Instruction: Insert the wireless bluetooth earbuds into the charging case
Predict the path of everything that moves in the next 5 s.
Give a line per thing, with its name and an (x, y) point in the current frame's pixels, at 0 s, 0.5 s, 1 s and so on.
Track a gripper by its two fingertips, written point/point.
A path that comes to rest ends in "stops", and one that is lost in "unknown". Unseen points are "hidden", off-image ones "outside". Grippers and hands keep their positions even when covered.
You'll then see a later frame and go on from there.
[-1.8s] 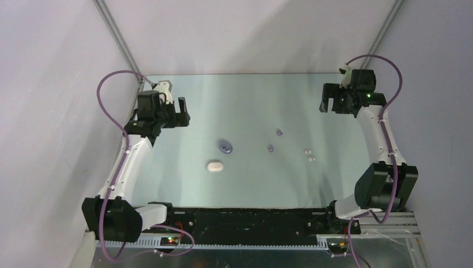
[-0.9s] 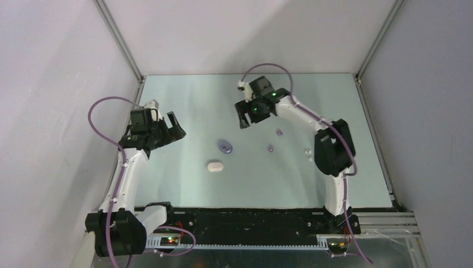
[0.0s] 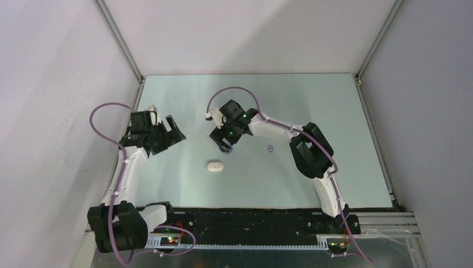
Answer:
purple charging case: (225, 147) (225, 147) (230, 135) (234, 114) (232, 104) (229, 106) (229, 112) (229, 118) stops
robot's left gripper: (168, 146)/(184, 137) (168, 146)/(184, 137) (178, 144)/(191, 135) (205, 109)/(215, 110) (222, 104)/(230, 108) (229, 106)/(231, 108) (230, 108)/(232, 110) (226, 119)/(227, 124) stops
robot's right gripper: (223, 150)/(231, 138) (224, 152)/(231, 141) (227, 150)/(230, 143) (237, 114)/(241, 105) (235, 113)/(239, 102) (232, 112)/(236, 101) (234, 114)/(244, 93) (242, 117)/(246, 100) (230, 128)/(232, 114) (230, 123)/(230, 118) (233, 124)/(234, 120)

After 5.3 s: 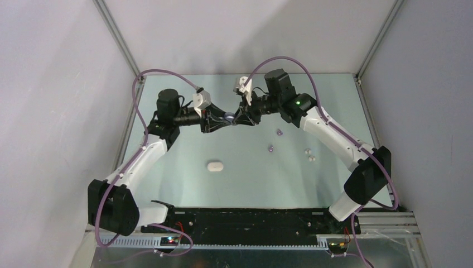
purple charging case: (230, 118) (232, 118) (234, 117) (233, 116) (229, 114) (225, 117) (222, 117) (223, 119) (223, 121) (223, 126) (221, 131)
robot's left gripper: (229, 115)/(231, 122) (231, 117)/(232, 122) (231, 118)/(232, 123) (229, 115)/(230, 120) (225, 115)/(226, 120) (221, 119)/(223, 123) (219, 119)/(221, 123) (219, 121)/(221, 125) (219, 121)/(221, 125) (218, 130)/(220, 134) (217, 132)/(219, 136)
robot's right gripper: (233, 121)/(234, 117) (237, 119)/(240, 109) (240, 112)/(244, 102) (262, 116)/(266, 104) (268, 126)/(271, 120) (271, 135)/(274, 134) (272, 141)/(277, 141) (270, 144)/(275, 144) (270, 141)/(276, 140) (272, 144)/(269, 139) (271, 146)/(268, 143)

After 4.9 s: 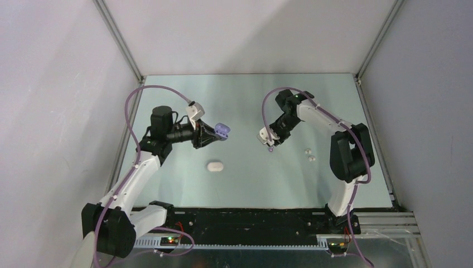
purple charging case: (222, 131) (220, 130) (219, 128) (219, 126) (218, 125) (233, 113) (241, 109) (245, 114) stops
purple earbud: (271, 149) hidden hidden hidden (269, 144) (262, 126) (249, 117) (241, 108) (239, 110) (240, 112) (240, 113)
robot's left gripper: (217, 133)/(220, 136) (216, 131)/(218, 135) (215, 130)/(217, 133) (215, 128)/(217, 132) (214, 128)/(217, 131) (228, 115)/(230, 119) (241, 110)/(241, 114) (242, 114)/(242, 118) stops
robot's right gripper: (271, 145)/(268, 141) (273, 149)/(270, 146) (273, 149)/(270, 146) (272, 149)/(269, 147) (271, 147)/(271, 147) (264, 121)/(264, 121) (246, 118)/(246, 118) (244, 105)/(244, 105) (240, 108)/(240, 108) (242, 112)/(242, 112) (242, 114)/(242, 114)

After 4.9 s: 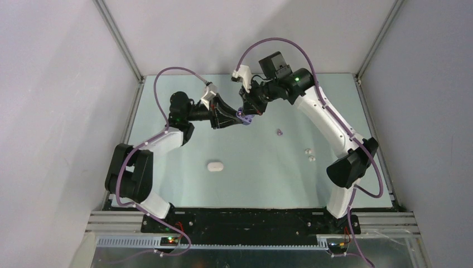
purple charging case: (245, 116) (245, 116) (243, 115) (233, 111) (221, 112) (219, 114) (218, 116) stops
purple earbud: (240, 113) (240, 114) (238, 113) (229, 111) (217, 113) (215, 115) (214, 117) stops
robot's left gripper: (242, 116)/(242, 120) (242, 117)/(242, 121) (241, 116)/(241, 120) (228, 109)/(230, 113) (215, 116)/(217, 119) (213, 121)/(216, 125) stops
robot's right gripper: (243, 113)/(243, 113) (240, 116)/(241, 115) (244, 107)/(247, 100) (279, 120)/(282, 116) (285, 125)/(287, 126) (281, 128)/(284, 128) (275, 134)/(276, 128) (281, 137)/(280, 126) (275, 124)/(281, 121) (281, 130)/(287, 129) (281, 133)/(285, 132)

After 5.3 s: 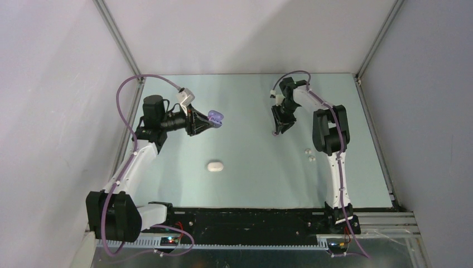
purple earbud: (275, 133) (272, 134) (267, 129) (262, 125) (257, 122) (257, 122) (257, 122) (258, 122) (259, 122) stops
robot's right gripper: (277, 133)/(281, 133) (274, 134)/(277, 134) (268, 131)/(269, 131) (264, 124)/(264, 124) (259, 121)/(259, 121) (260, 106)/(265, 105) (258, 121)/(264, 122) (257, 121)/(262, 122) (257, 121)/(262, 122) (258, 120)/(261, 120) (260, 118)/(262, 117)

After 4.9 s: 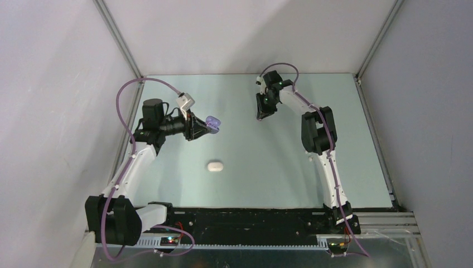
purple earbud: (260, 118) hidden hidden (270, 133) (270, 133) (270, 133) (270, 133) (270, 133) (269, 133) (266, 133) (264, 134)
robot's right gripper: (259, 118)/(261, 118) (267, 131)/(268, 130) (268, 140)/(269, 136) (268, 144)/(271, 136) (276, 123)/(282, 122) (271, 121)/(274, 118) (272, 133)/(274, 129) (270, 132)/(272, 128) (271, 132)/(272, 130) (268, 133)/(269, 131) (264, 134)/(266, 131)

